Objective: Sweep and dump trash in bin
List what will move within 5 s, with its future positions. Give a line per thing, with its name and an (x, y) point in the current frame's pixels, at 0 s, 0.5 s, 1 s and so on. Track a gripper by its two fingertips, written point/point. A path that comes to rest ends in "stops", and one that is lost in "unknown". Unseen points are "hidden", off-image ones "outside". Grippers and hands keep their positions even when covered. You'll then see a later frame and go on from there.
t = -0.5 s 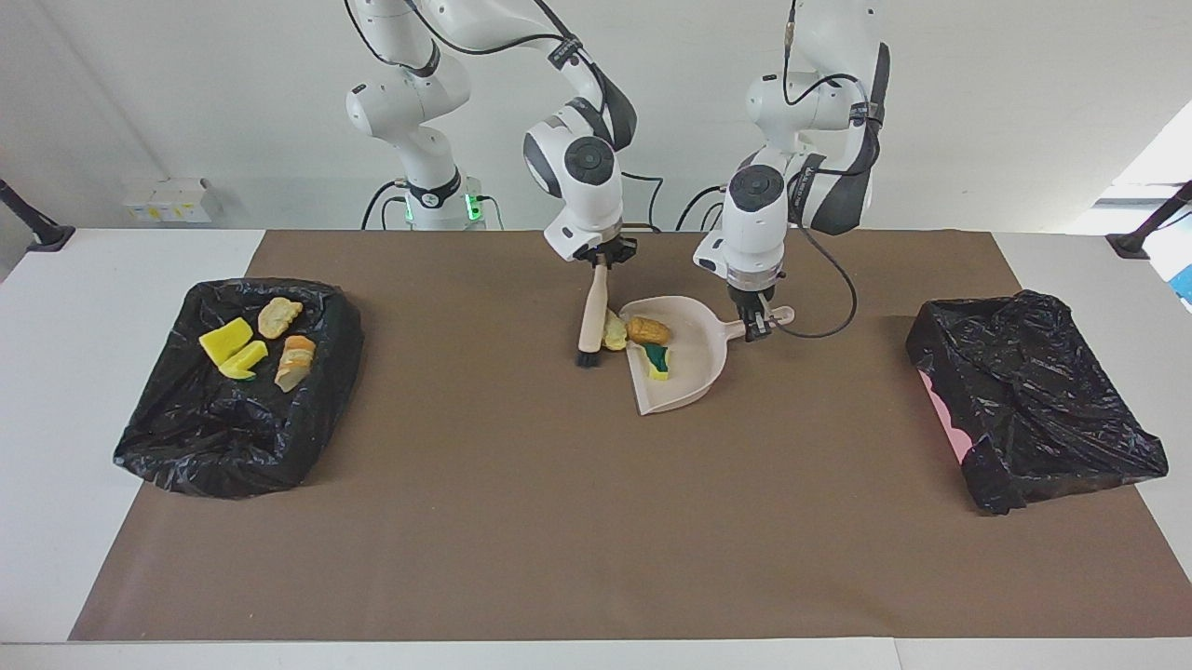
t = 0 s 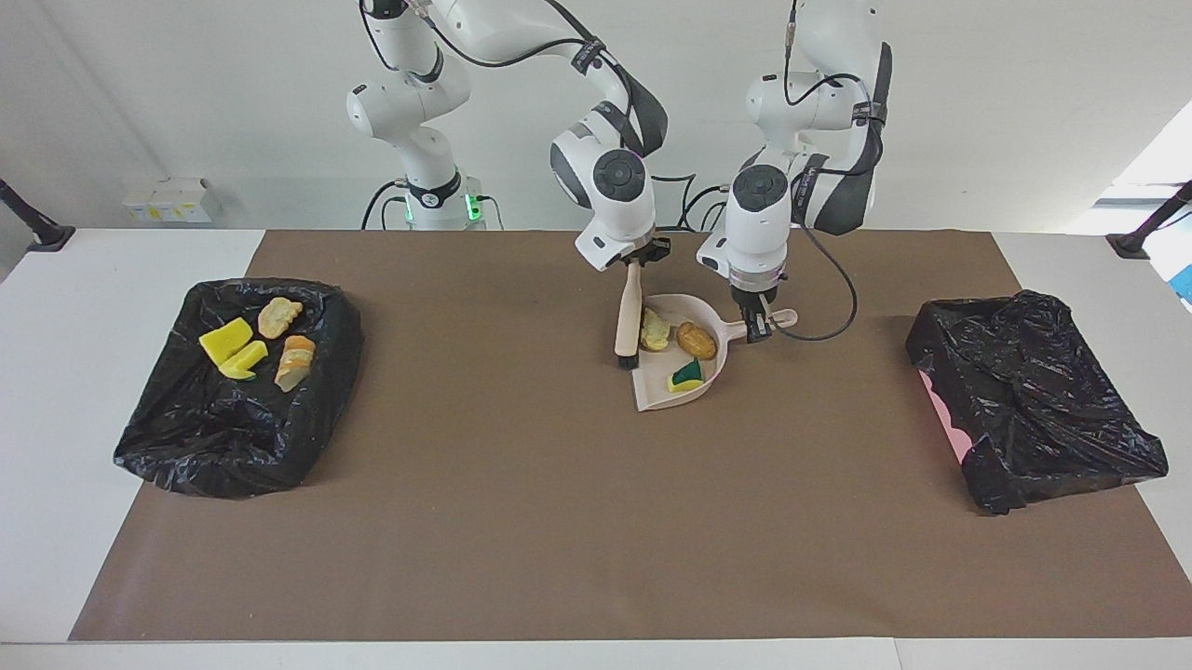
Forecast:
beige hand brush: (629, 311) (632, 295) (634, 280) stops
pale pink dustpan: (683, 346) (772, 350) (860, 354) (983, 344) (1082, 335) (1111, 333) (1125, 327) (1136, 322) (1127, 324) (1097, 335) (1028, 354)
small croissant: (654, 329) (739, 332) (824, 334) (938, 325) (1024, 319) (1048, 320) (1024, 345) (1004, 367) stops
brown oval bread roll: (695, 341) (785, 341) (874, 342) (996, 330) (1086, 315) (1105, 310) (1062, 320) (1026, 329) (1026, 329) hidden hidden
yellow and green sponge: (685, 376) (785, 379) (885, 382) (1022, 369) (1124, 359) (1145, 357) (1093, 371) (1048, 382) stops
robot's left gripper: (755, 331)/(759, 345) (812, 340)/(817, 354) (943, 324)/(956, 337) (1090, 293)/(1110, 305) outside outside outside outside outside (1155, 271)/(1177, 282) (1019, 292)/(1041, 301)
robot's right gripper: (617, 262)/(629, 263) (589, 253)/(602, 254) (620, 237)/(632, 237) (625, 243)/(639, 243) (613, 238)/(658, 238) (567, 221)/(621, 222) (483, 232)/(544, 227) (381, 251)/(447, 242) (315, 257)/(384, 255) (264, 261)/(333, 264) (235, 260)/(303, 267)

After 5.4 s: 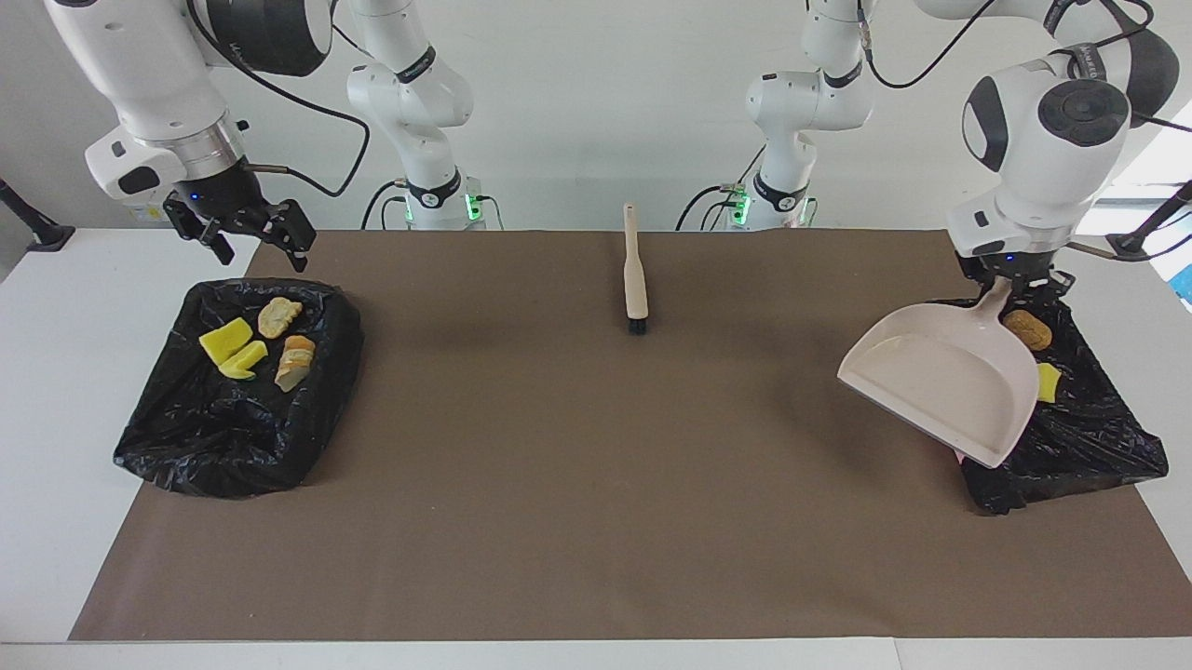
pale pink dustpan: (946, 374) (758, 401) (706, 426) (673, 454) (649, 461) (643, 444) stops
robot's left gripper: (909, 308)/(930, 316) (752, 325)/(771, 328) (670, 358)/(688, 358) (644, 390)/(662, 389) (634, 384)/(651, 384) (625, 374)/(660, 374) (658, 361)/(714, 359) (770, 317)/(835, 319) (883, 256)/(953, 262) (904, 237)/(973, 242) (908, 227)/(977, 233)

